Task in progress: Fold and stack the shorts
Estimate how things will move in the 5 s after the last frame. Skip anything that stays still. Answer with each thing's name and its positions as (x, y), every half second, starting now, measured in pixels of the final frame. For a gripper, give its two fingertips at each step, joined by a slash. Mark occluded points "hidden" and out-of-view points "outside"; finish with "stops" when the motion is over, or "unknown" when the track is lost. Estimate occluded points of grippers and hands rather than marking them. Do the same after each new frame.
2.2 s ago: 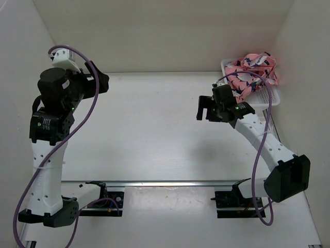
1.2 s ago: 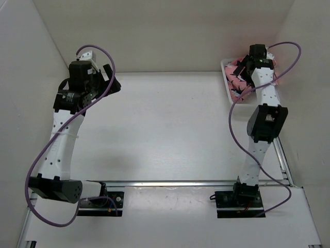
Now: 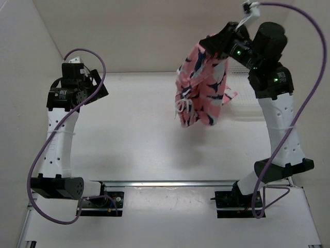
pink shark-print shorts: (203, 86) (182, 118) (181, 118) (181, 118) (181, 118) (179, 113) (169, 93) (160, 103) (165, 129) (164, 127) (158, 113)
robot's left gripper: (86, 100)/(104, 92) (109, 112)/(120, 108) (131, 133)/(138, 131) (128, 130)/(136, 127) (124, 130)/(134, 127) (123, 129)/(133, 126) (98, 94)/(108, 89) (113, 121)/(120, 118) (116, 149)/(129, 141) (127, 141)/(127, 141) (112, 99)/(112, 99)
robot's right gripper: (201, 40)/(201, 40) (188, 98)/(200, 101) (172, 136)/(184, 140) (164, 128)/(175, 135) (165, 138)/(177, 146) (166, 127)/(166, 127) (162, 58)/(162, 58) (203, 128)/(203, 128) (203, 130)/(203, 130) (204, 130)/(204, 130) (204, 115)/(204, 115)

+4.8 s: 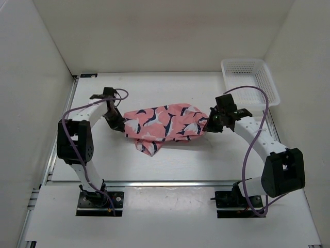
pink shark-print shorts: (163, 126) (151, 97) (166, 113) (169, 140) (162, 126) (155, 112) (161, 121) (168, 129) stops
robot's left gripper: (123, 131)/(123, 131) (84, 68)/(84, 68) (48, 79)/(48, 79) (59, 74)/(59, 74) (102, 72)/(102, 72) (101, 70)/(101, 70) (117, 107)/(117, 107) (130, 137)/(130, 137) (132, 168)/(148, 163) (136, 174)/(153, 171) (144, 158)/(144, 158)
robot's right gripper: (204, 129)/(204, 129) (204, 77)/(204, 77) (234, 90)/(234, 90) (233, 88)/(233, 88) (193, 92)/(193, 92) (185, 86)/(185, 86) (195, 97)/(195, 97) (210, 110)/(210, 110) (211, 121)/(225, 126) (212, 128)/(226, 134) (210, 127)/(223, 133)

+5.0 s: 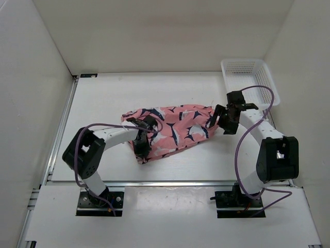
pink shark-print shorts: (168, 131) (164, 130) (163, 130) (164, 127) (165, 123) (165, 126) stops
robot's left gripper: (144, 158)/(144, 158) (123, 154)/(138, 149) (124, 154)/(124, 154) (122, 138)/(122, 138) (121, 120)/(121, 120) (123, 150)/(131, 146) (124, 161)/(135, 156) (130, 157)/(130, 157) (127, 153)/(134, 150) (131, 148)/(138, 145) (129, 151)/(137, 148)
robot's right gripper: (210, 127)/(223, 133) (201, 132)/(210, 137) (205, 135)/(205, 135) (204, 117)/(204, 117) (206, 98)/(206, 98) (206, 119)/(217, 123) (206, 123)/(214, 126) (209, 126)/(211, 127) (212, 127)/(213, 128) (210, 127)/(210, 127) (210, 127)/(210, 127)

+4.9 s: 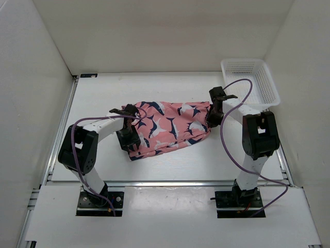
pink shark-print shorts: (166, 127) (166, 127) (166, 128) (164, 134) (164, 135) (167, 135) (173, 135) (166, 135) (160, 136) (158, 135) (157, 135)
robot's left gripper: (129, 151)/(137, 148) (132, 150)/(132, 150) (129, 142)/(129, 142) (130, 162)/(130, 162) (125, 147)/(136, 143) (126, 140)/(127, 140) (131, 142)/(131, 142) (136, 138)/(136, 138) (136, 138)/(136, 138) (120, 126)/(123, 124) (139, 122)/(139, 122)
robot's right gripper: (210, 127)/(210, 127) (210, 127)/(210, 127) (211, 125)/(211, 125) (206, 126)/(219, 131) (205, 126)/(216, 131) (212, 129)/(212, 129) (222, 125)/(223, 126) (189, 108)/(189, 108) (154, 127)/(154, 126) (144, 132)/(158, 125) (171, 125)/(171, 125)

